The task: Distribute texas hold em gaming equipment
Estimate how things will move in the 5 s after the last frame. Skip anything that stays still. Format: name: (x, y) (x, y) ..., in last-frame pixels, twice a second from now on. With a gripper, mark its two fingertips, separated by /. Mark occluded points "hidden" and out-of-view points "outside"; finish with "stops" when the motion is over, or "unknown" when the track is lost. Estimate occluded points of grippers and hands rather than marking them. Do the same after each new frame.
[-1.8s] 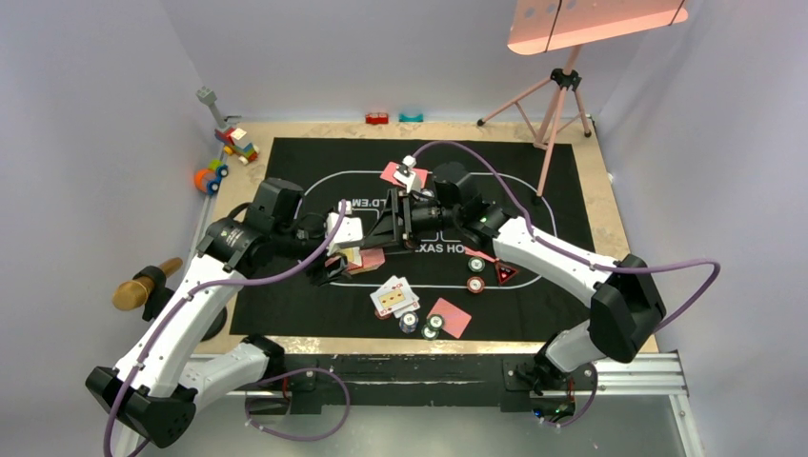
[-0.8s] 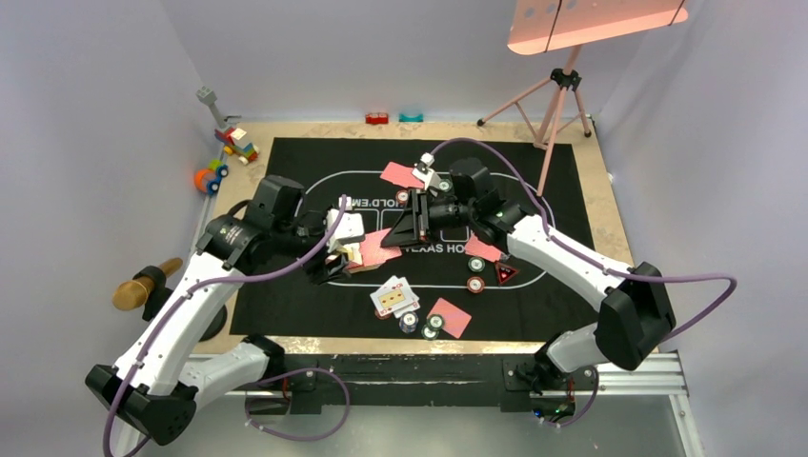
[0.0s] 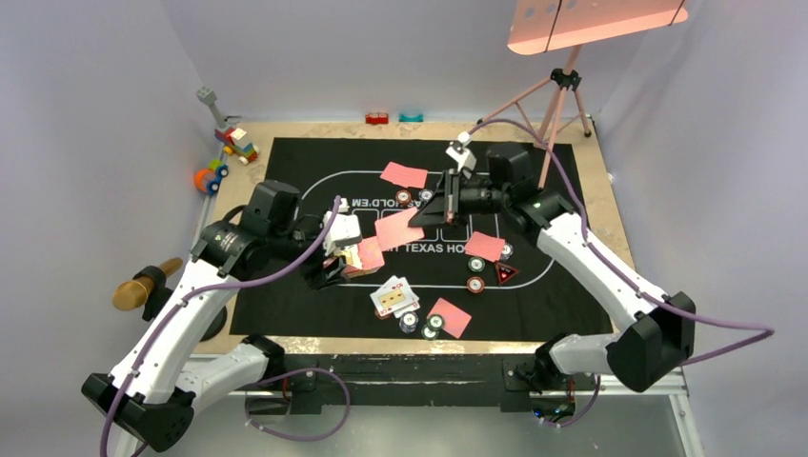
red card deck box: (362, 258) (355, 271) (347, 285) (348, 284) (349, 284) (350, 283) (351, 275) (352, 266) (354, 259) stops
red-backed playing card: (399, 228) (421, 200) hidden hidden hidden (386, 221) stops
left gripper: (346, 273)/(350, 249) (338, 286)/(342, 260) (332, 304)/(336, 274) (332, 303)/(336, 273) (332, 303)/(336, 272) (332, 302)/(336, 271) (334, 293)/(338, 264) (336, 284)/(339, 256) (337, 276)/(341, 249) stops
right gripper: (408, 222)/(412, 226) (423, 197)/(428, 202) (387, 227)/(392, 230) (383, 231)/(389, 234) (380, 234)/(387, 237) (376, 237)/(385, 240) (373, 236)/(382, 240) (370, 235)/(378, 241) (367, 234)/(375, 242) (363, 241)/(371, 248) (358, 247)/(368, 253)

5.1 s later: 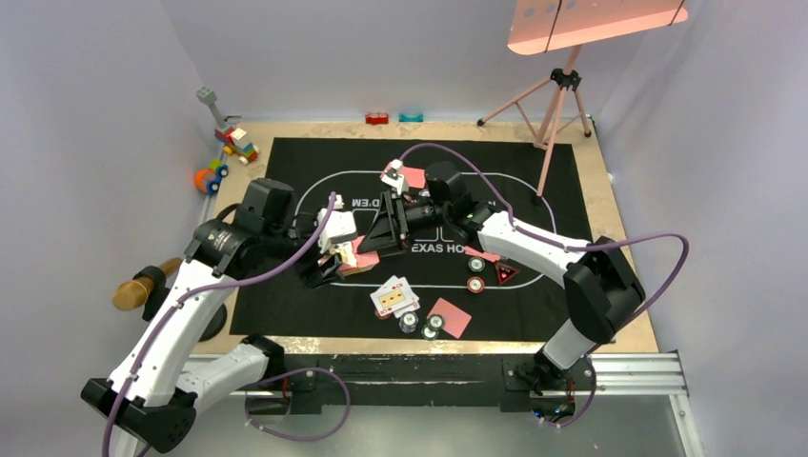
red-backed playing card: (364, 254) (364, 252) (365, 254) (366, 255) (369, 252) (373, 252) (379, 248) (393, 225) (416, 181) (404, 193) hidden
right gripper: (357, 249)/(367, 255) (363, 247)/(373, 252) (359, 250)/(368, 254) (354, 253)/(363, 257) (368, 250)/(373, 252) (377, 250)/(382, 252) (389, 242)/(393, 244) (402, 220)/(406, 224) (422, 180)/(426, 183) (404, 204)/(409, 208) (391, 236)/(397, 236)

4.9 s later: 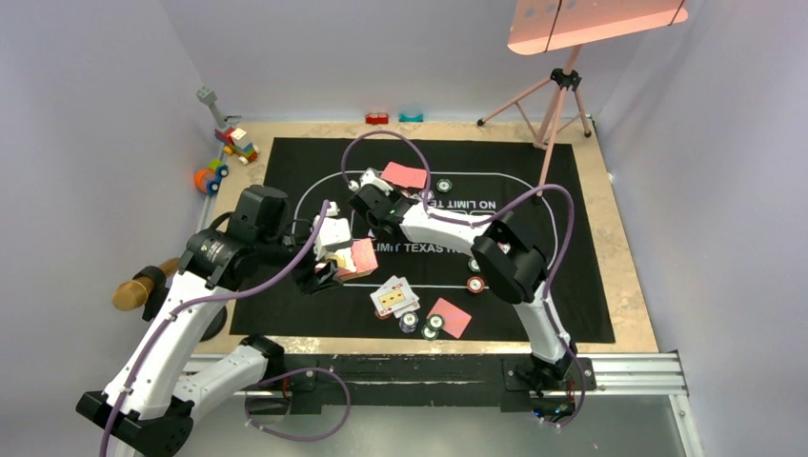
red-backed playing card: hidden hidden hidden hidden (362, 255) (364, 254) (365, 253) (368, 251) (380, 241) (391, 232) hidden
right gripper: (390, 235)/(396, 236) (394, 240)/(400, 237) (395, 237)/(403, 235) (389, 245)/(402, 239) (398, 195)/(413, 199) (386, 204)/(400, 209) (368, 228)/(381, 232) (358, 244)/(369, 248) (375, 236)/(384, 240) (392, 228)/(398, 232) (398, 226)/(404, 229)

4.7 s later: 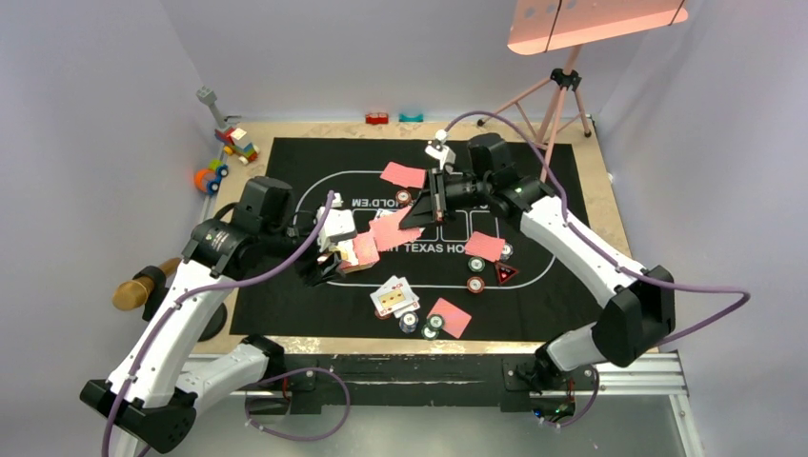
red-backed playing card: (395, 228) hidden hidden hidden hidden hidden (429, 228) stops
red-backed playing card: hidden hidden hidden hidden hidden hidden (364, 246) (364, 247) (365, 249) (367, 247) (386, 238)
right gripper: (399, 225)/(404, 228) (398, 228)/(403, 229) (397, 231)/(403, 230) (397, 238)/(403, 236) (394, 242)/(404, 238) (391, 245)/(405, 240) (387, 227)/(404, 229) (374, 227)/(391, 232) (357, 240)/(371, 246) (360, 243)/(369, 247) (385, 233)/(390, 236)

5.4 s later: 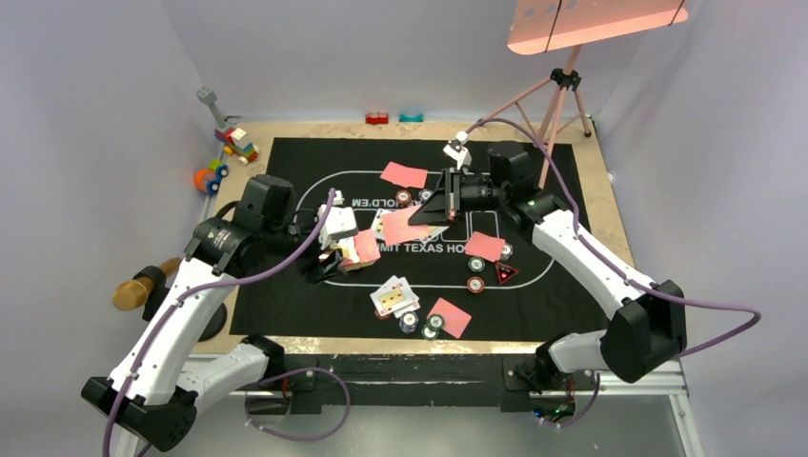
red-backed playing card: (405, 226) (427, 226) (434, 231) stops
red-backed playing card: hidden hidden hidden hidden hidden (365, 247) (365, 247) (368, 247) (374, 244) (391, 240) (412, 235)
right gripper: (408, 221)/(413, 225) (429, 222)/(433, 225) (436, 227)/(440, 229) (438, 230)/(445, 232) (427, 206)/(442, 212) (399, 200)/(417, 209) (361, 233)/(377, 241) (358, 243)/(369, 248) (370, 242)/(377, 244) (391, 237)/(396, 239) (414, 230)/(419, 233)

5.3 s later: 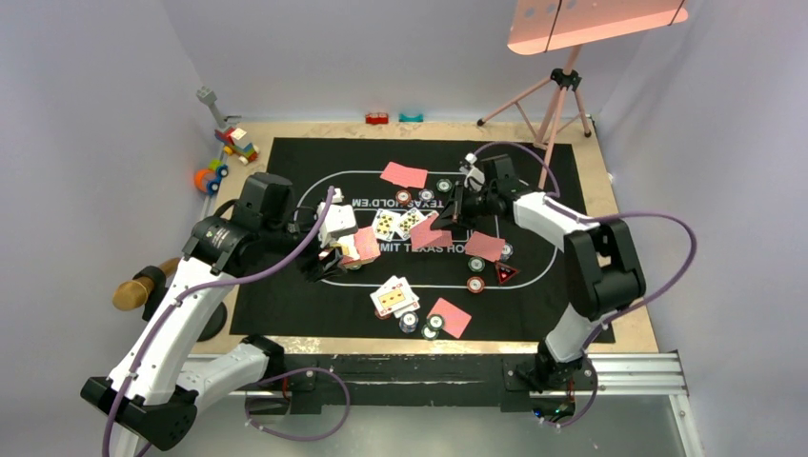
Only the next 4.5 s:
red card deck box: (357, 247) (357, 247) (357, 247) (358, 247) (358, 247) (358, 244) (357, 241) (351, 275) (343, 302) (350, 302)
left gripper: (342, 264)/(346, 237) (342, 264)/(346, 237) (342, 264)/(346, 237) (342, 263)/(346, 237) (342, 263)/(346, 236) (341, 264)/(345, 232) (333, 262)/(339, 226) (309, 239)/(318, 201) (299, 237)/(303, 194) (303, 242)/(308, 202)
right gripper: (431, 226)/(436, 228) (433, 230)/(439, 232) (428, 226)/(452, 236) (398, 228)/(416, 239) (368, 231)/(379, 243) (346, 232)/(352, 243) (346, 233)/(353, 243) (351, 263)/(366, 268) (342, 288)/(358, 285) (352, 289)/(374, 285)

